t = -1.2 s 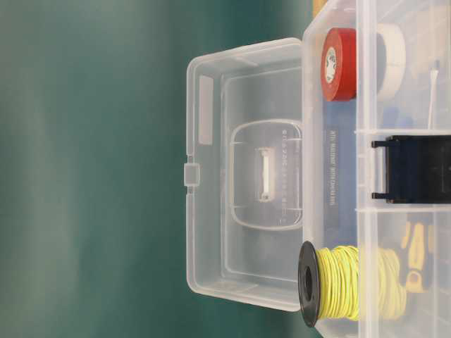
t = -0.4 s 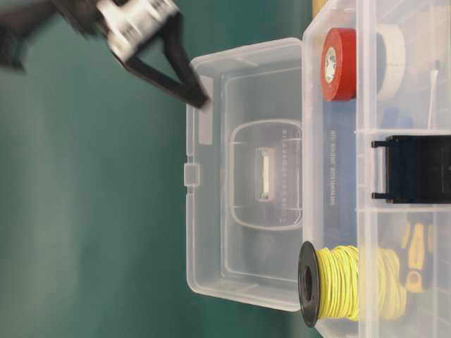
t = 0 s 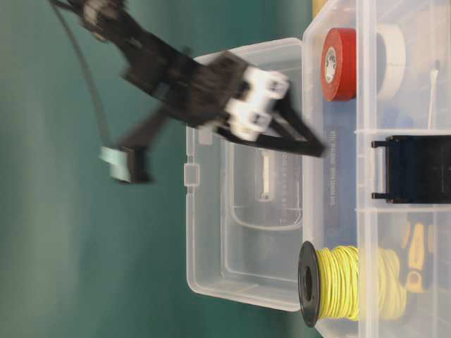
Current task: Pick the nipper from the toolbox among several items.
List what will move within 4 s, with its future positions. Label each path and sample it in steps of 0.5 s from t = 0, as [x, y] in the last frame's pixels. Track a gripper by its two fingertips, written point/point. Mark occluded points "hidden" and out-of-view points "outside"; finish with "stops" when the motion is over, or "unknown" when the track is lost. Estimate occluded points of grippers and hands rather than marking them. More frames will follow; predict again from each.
blue-handled nipper pliers: [399, 168] [399, 168] [396, 168] [310, 161] [287, 144] [428, 155] hidden hidden hidden
black robot gripper: [323, 153]/[319, 151] [373, 161]/[365, 158] [400, 168]/[386, 165] [305, 160]/[299, 157] [280, 141]/[272, 138] [431, 139]/[412, 139] outside [386, 97]/[341, 121] outside

